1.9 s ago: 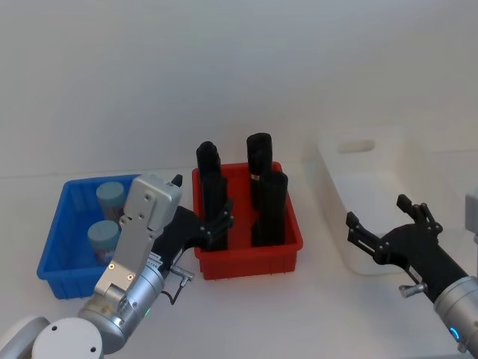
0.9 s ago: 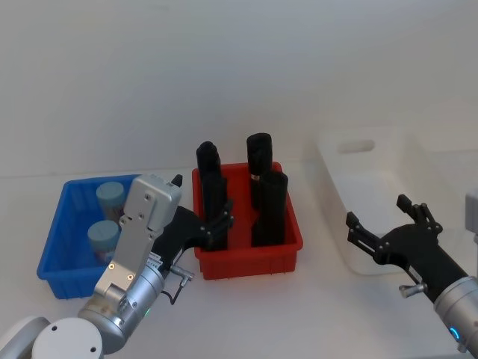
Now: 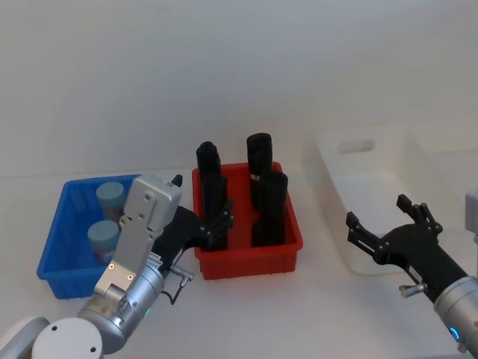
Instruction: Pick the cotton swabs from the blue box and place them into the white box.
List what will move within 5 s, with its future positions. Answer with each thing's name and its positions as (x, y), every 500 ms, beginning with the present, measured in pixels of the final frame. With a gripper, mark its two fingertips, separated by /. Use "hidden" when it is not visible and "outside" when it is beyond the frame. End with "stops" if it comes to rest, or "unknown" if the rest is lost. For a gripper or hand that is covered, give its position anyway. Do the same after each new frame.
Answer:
cotton swab jar with blue lid: (106, 243) (106, 243) hidden hidden (106, 243) (106, 243) (106, 243) (106, 243) (106, 243) (107, 236) (116, 215)
robot's left gripper: (179, 182)/(227, 204) (179, 181)/(227, 203) (167, 176)/(215, 196) (133, 181)/(178, 195) (104, 193)/(147, 201) (88, 206)/(131, 213) (84, 217)/(126, 224) (84, 226)/(125, 232) (86, 230)/(123, 234) (90, 227)/(117, 231) (98, 198)/(125, 205)

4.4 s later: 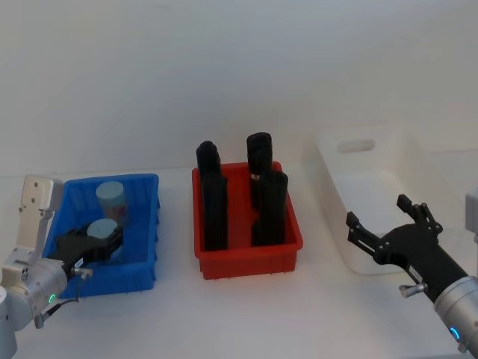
cotton swab jar with blue lid: (105, 241) (114, 219) (133, 198) (165, 185) (190, 183) (201, 184) stops
robot's left gripper: (90, 229)/(117, 233) (94, 205)/(122, 211) (117, 174)/(144, 184) (152, 160)/(177, 174) (181, 157)/(205, 172) (190, 156)/(213, 172) stops
robot's right gripper: (350, 217)/(398, 199) (350, 217)/(398, 199) (350, 217)/(398, 200) (350, 217)/(398, 199) (350, 217)/(398, 199) (341, 218)/(388, 199) (303, 223)/(347, 197) (246, 228)/(284, 193) (195, 216)/(231, 179) (176, 208)/(212, 174) (173, 205)/(203, 178)

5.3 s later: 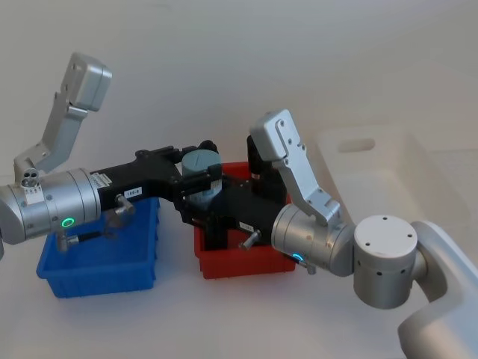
cotton swab jar with blue lid: (204, 183) (206, 181) (226, 178) (287, 167) (364, 158) (398, 164) (413, 189) (416, 225) (417, 233) (417, 233) hidden
robot's left gripper: (194, 156)/(216, 172) (188, 152)/(221, 177) (188, 152)/(221, 177) (188, 152)/(221, 177) (188, 152)/(221, 177) (188, 152)/(221, 177) (188, 152)/(221, 177) (188, 152)/(221, 177) (187, 154)/(221, 179) (186, 163)/(224, 189) (184, 171)/(226, 197)
robot's right gripper: (176, 201)/(199, 180) (179, 198)/(202, 177) (202, 191)/(227, 172) (263, 175)/(291, 160) (337, 164)/(368, 154) (385, 168)/(416, 162) (375, 173)/(404, 168) (354, 174)/(396, 165) (351, 174)/(394, 165) (353, 186)/(397, 175) (353, 200)/(399, 186)

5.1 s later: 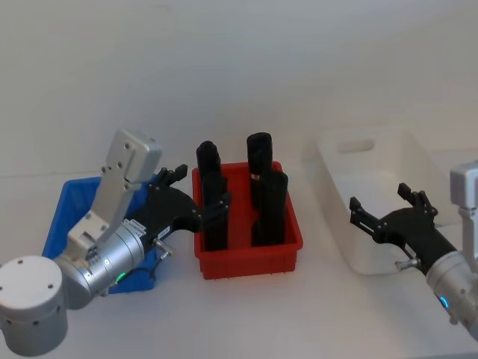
black roll of bags: (271, 212) (271, 212) (271, 212) (271, 212) (271, 212) (271, 212) (271, 212) (271, 212) (270, 203) (269, 192) (285, 160)
robot's left gripper: (184, 172)/(226, 197) (181, 178)/(227, 202) (179, 181)/(227, 204) stops
robot's right gripper: (353, 202)/(399, 188) (350, 215)/(399, 198) (350, 217)/(398, 199) (349, 216)/(397, 198) (332, 212)/(376, 193) (301, 203)/(339, 182) (270, 199)/(304, 176) (253, 198)/(284, 175) (256, 195)/(272, 182) (259, 173)/(272, 163) (277, 138)/(291, 129)

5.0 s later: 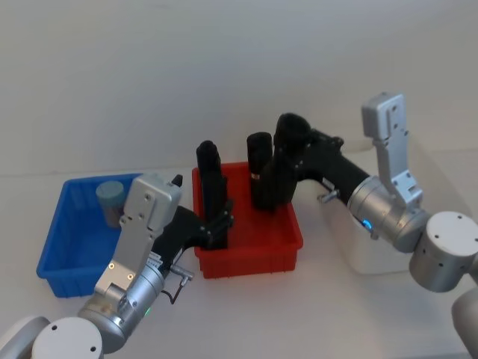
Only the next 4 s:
black roll of bags: (285, 160) (320, 143) (354, 142) (372, 160) (370, 193) (358, 202) (347, 205) stops
robot's right gripper: (277, 138)/(291, 129) (314, 117)/(330, 110) (353, 116)/(370, 110) (366, 134)/(382, 129) (361, 160)/(381, 153) (350, 174)/(389, 161) (348, 178)/(391, 163) stops

